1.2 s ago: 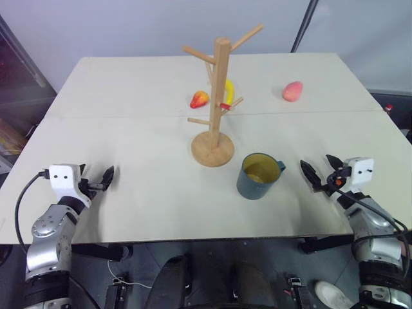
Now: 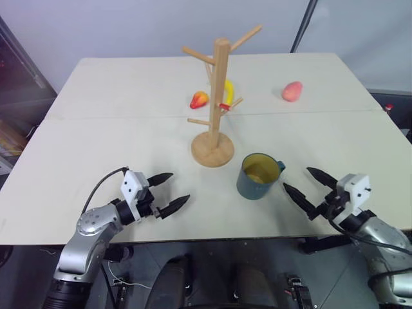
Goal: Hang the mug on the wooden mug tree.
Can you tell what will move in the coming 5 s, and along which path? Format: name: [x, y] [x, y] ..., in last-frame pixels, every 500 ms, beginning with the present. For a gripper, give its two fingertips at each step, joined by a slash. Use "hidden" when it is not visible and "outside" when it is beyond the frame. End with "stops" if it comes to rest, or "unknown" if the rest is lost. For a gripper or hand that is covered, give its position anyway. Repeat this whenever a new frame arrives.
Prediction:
blue mug with yellow interior: [259, 176] [257, 175] [254, 174] [253, 174] [252, 176] [249, 174] [242, 155] [234, 136] [229, 131] [224, 129] [222, 130]
left gripper: [173, 174]/[190, 195] [176, 173]/[192, 196] [178, 173]/[194, 197] [179, 171]/[195, 196] [180, 170]/[196, 196] [180, 168]/[196, 194] [177, 156]/[193, 183] [174, 144]/[191, 172] [175, 135]/[192, 164] [176, 124]/[194, 155] [176, 121]/[194, 152]
right gripper: [283, 183]/[306, 167] [274, 174]/[298, 160] [267, 169]/[290, 155] [263, 168]/[282, 153] [260, 167]/[272, 155] [260, 158]/[263, 155] [252, 134]/[254, 130] [243, 110]/[246, 106] [238, 106]/[241, 101] [234, 105]/[237, 100] [230, 108]/[236, 97]

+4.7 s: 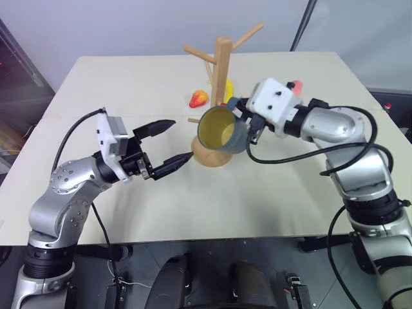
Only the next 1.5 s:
left gripper: [176, 122]/[194, 152] [176, 121]/[194, 151] [154, 128]/[175, 150] [135, 140]/[158, 153]
right gripper: [232, 105]/[236, 100] [229, 110]/[237, 95] [251, 129]/[263, 115] [266, 145]/[278, 134]

